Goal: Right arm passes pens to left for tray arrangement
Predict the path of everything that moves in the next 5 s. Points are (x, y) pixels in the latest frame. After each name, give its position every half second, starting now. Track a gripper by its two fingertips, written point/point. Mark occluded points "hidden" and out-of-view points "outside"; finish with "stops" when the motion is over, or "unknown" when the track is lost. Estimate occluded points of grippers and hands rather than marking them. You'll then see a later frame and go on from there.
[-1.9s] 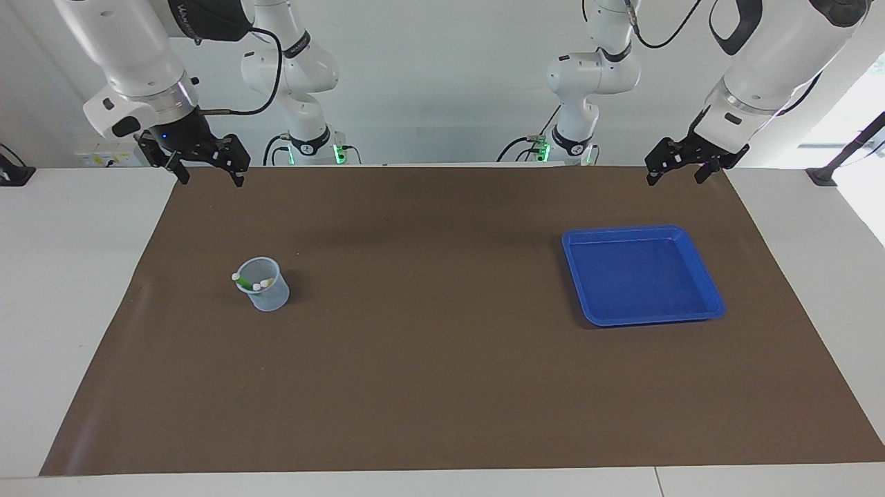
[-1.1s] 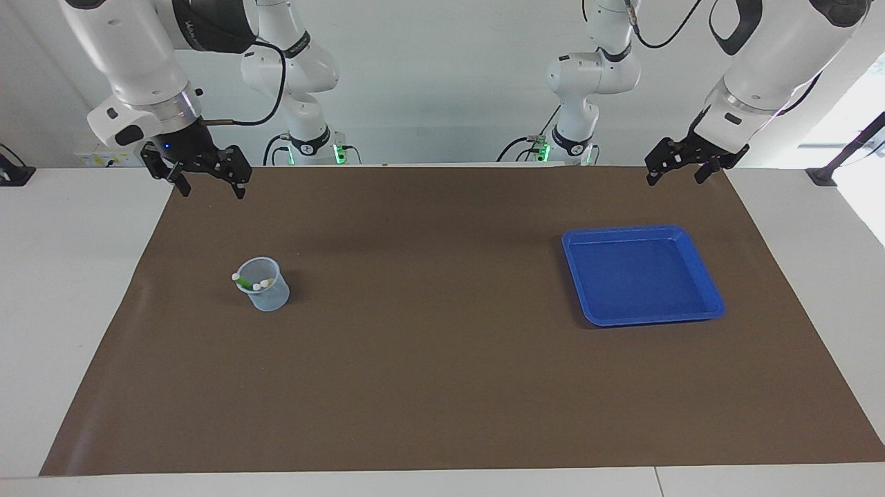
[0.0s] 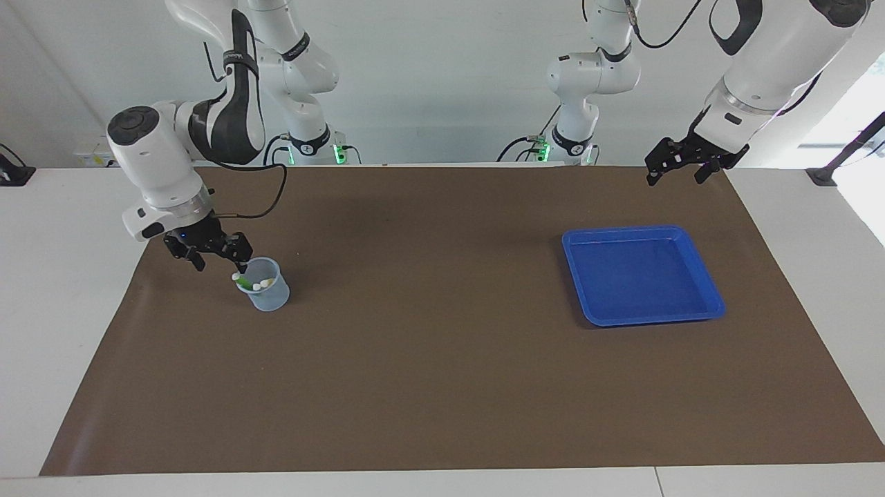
green pen: (252, 289) (252, 289) (252, 289) (251, 289) (241, 254) (284, 235) (380, 235) (478, 233) (514, 217) (523, 210) (523, 209)
robot's left gripper: (654, 181)/(698, 178) (654, 181)/(698, 178) (654, 181)/(698, 178) (654, 181)/(698, 178) (654, 181)/(698, 178) (653, 181)/(698, 178) (653, 168)/(698, 166) (624, 163)/(648, 153) (587, 196)/(580, 170) (564, 211)/(544, 182) (548, 219)/(529, 193)
robot's right gripper: (203, 269)/(242, 271) (218, 274)/(252, 275) (220, 279)/(250, 280) (234, 282)/(241, 282) (220, 246)/(229, 245) (249, 220)/(257, 220) (365, 224)/(370, 226) (449, 219)/(452, 222) (483, 204)/(485, 208) (493, 197)/(495, 201) (493, 197)/(496, 201)

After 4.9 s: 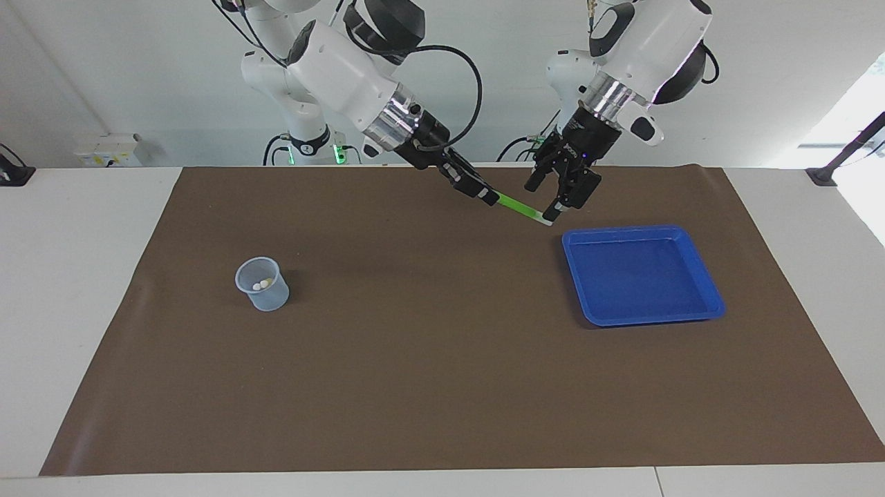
green pen: (523, 210) (525, 208) (527, 206) (527, 206) (527, 207) (527, 207) (533, 208) (569, 215) (617, 223) (632, 244) (627, 260)
robot's left gripper: (550, 218)/(531, 191) (542, 224)/(524, 200) (534, 222)/(526, 211) (534, 220)/(528, 212) (531, 218)/(528, 213) (531, 218)/(528, 213) (537, 219)/(533, 214) (576, 228)/(573, 223) (626, 232)/(627, 228) (633, 253)/(638, 251) (622, 282)/(628, 281)
robot's right gripper: (493, 197)/(495, 201) (495, 195)/(498, 199) (498, 193)/(500, 197) (498, 194)/(500, 197) (498, 195)/(500, 199) (497, 195)/(500, 199) (478, 191)/(492, 209) (425, 212)/(443, 231) (363, 232)/(386, 249) (282, 245)/(318, 256) (243, 254)/(285, 262)

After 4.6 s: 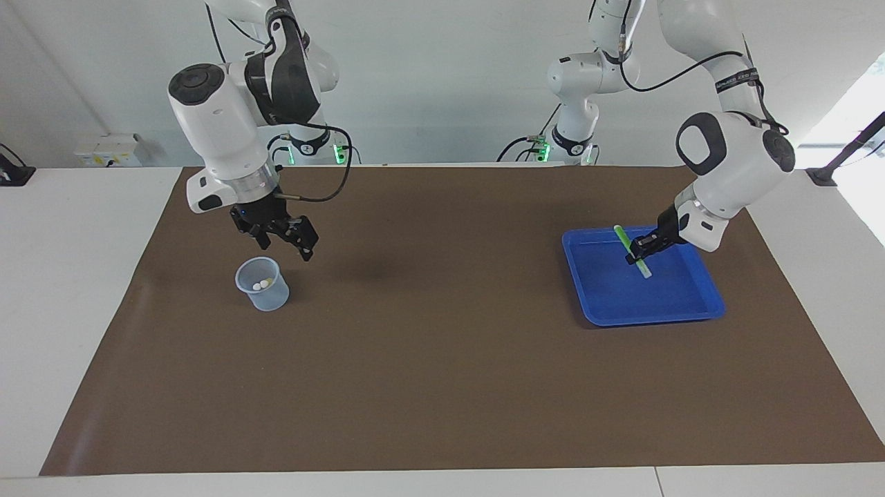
green pen: (632, 251) (625, 263) (617, 275) (611, 286) stops
robot's left gripper: (632, 261)/(637, 260) (619, 285)/(626, 284) (619, 289)/(625, 288) (612, 289)/(633, 287) (609, 288)/(641, 284) (611, 287)/(643, 284) (625, 259)/(659, 254) (633, 211)/(666, 202) (632, 204)/(663, 195) stops
robot's right gripper: (268, 247)/(307, 258) (239, 257)/(281, 267) (235, 268)/(270, 286) (255, 272)/(285, 299) (250, 261)/(279, 291) (257, 270)/(272, 286) (256, 276)/(270, 291) (252, 277)/(265, 293) (255, 281)/(262, 289) stops

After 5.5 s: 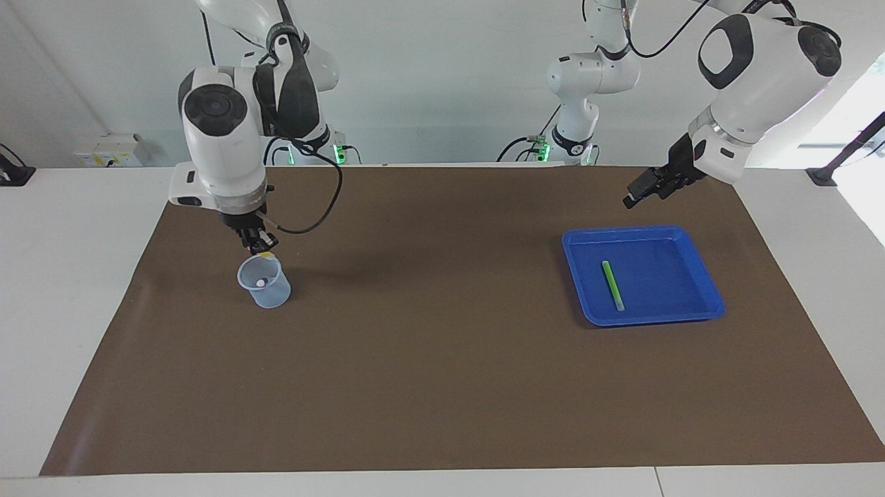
yellow pen: (268, 257) (299, 231) (389, 224) (488, 198) (532, 191) (550, 179) (556, 174) stops
robot's left gripper: (630, 204)/(661, 195) (618, 200)/(636, 186) (627, 197)/(632, 178) (630, 195)/(623, 170) (587, 167)/(569, 141) (566, 172)/(542, 145) (564, 191)/(540, 164) (563, 191)/(541, 167) (559, 189)/(544, 174) (556, 186)/(548, 177) (554, 183)/(549, 178)
robot's right gripper: (249, 246)/(255, 251) (277, 220)/(282, 224) (367, 213)/(370, 217) (461, 185)/(463, 190) (503, 178)/(505, 184) (518, 168)/(519, 174) (525, 163)/(527, 169) stops

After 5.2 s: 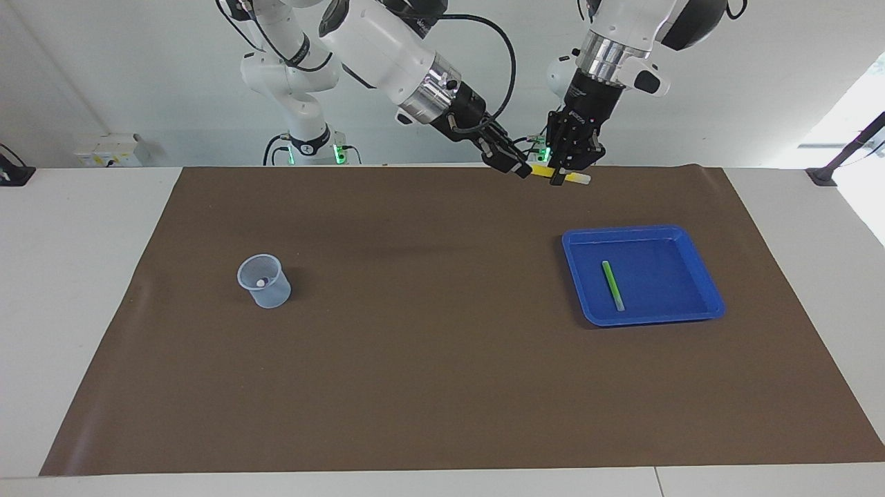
yellow pen: (560, 175) (573, 179) (632, 205) (647, 232) (652, 259) (649, 273) (647, 278) stops
purple pen: (267, 284) (267, 284) (267, 284) (267, 284) (267, 284) (267, 284) (267, 284) (267, 284) (266, 284) (259, 279) (283, 260)
robot's left gripper: (556, 184)/(551, 178) (572, 188)/(567, 182) (632, 213)/(629, 207) (653, 230)/(656, 226) (649, 261)/(655, 259) (645, 275)/(652, 275) (642, 276)/(656, 275) (635, 275)/(668, 272) (643, 270)/(677, 267) (644, 239)/(675, 228) (638, 193)/(653, 174)
robot's right gripper: (524, 163)/(528, 173) (471, 172)/(490, 198) (371, 198)/(402, 218) (281, 226)/(322, 235) (248, 262)/(293, 263) (235, 282)/(276, 276) (238, 287)/(277, 279) (244, 291)/(274, 284) (256, 290)/(264, 288) (245, 288)/(253, 286) (242, 255)/(251, 255)

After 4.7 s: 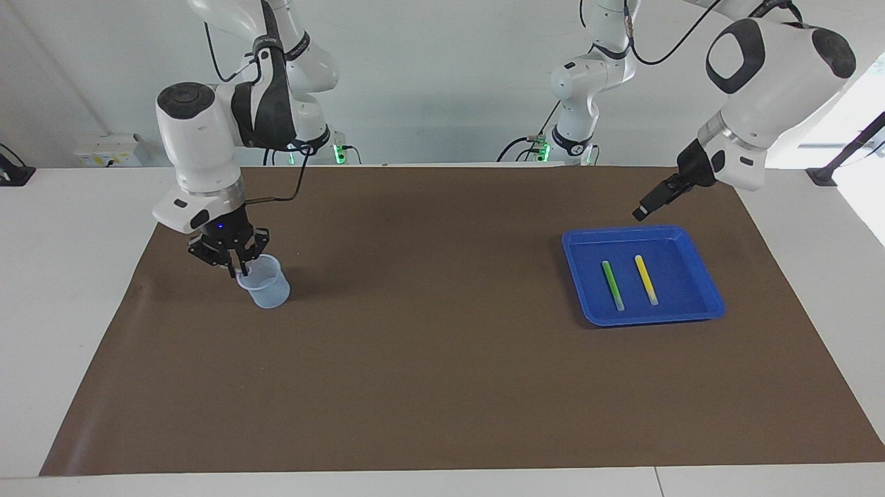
purple pen: (253, 271) (303, 253) (394, 235) (488, 214) (528, 196) (535, 190) stops
robot's left gripper: (640, 217)/(665, 202) (636, 189)/(649, 169) (637, 194)/(648, 174) (617, 203)/(610, 176) (583, 196)/(563, 166) (569, 193)/(544, 167) (557, 210)/(532, 184) (550, 210)/(535, 193) (548, 207)/(535, 194) stops
robot's right gripper: (235, 275)/(244, 274) (262, 253)/(271, 253) (370, 232)/(375, 235) (462, 215)/(465, 219) (499, 190)/(502, 194) (502, 190)/(505, 195) (502, 190)/(505, 195) (502, 190)/(505, 195) (502, 191)/(505, 195) (502, 193)/(504, 197) (494, 191)/(501, 201)

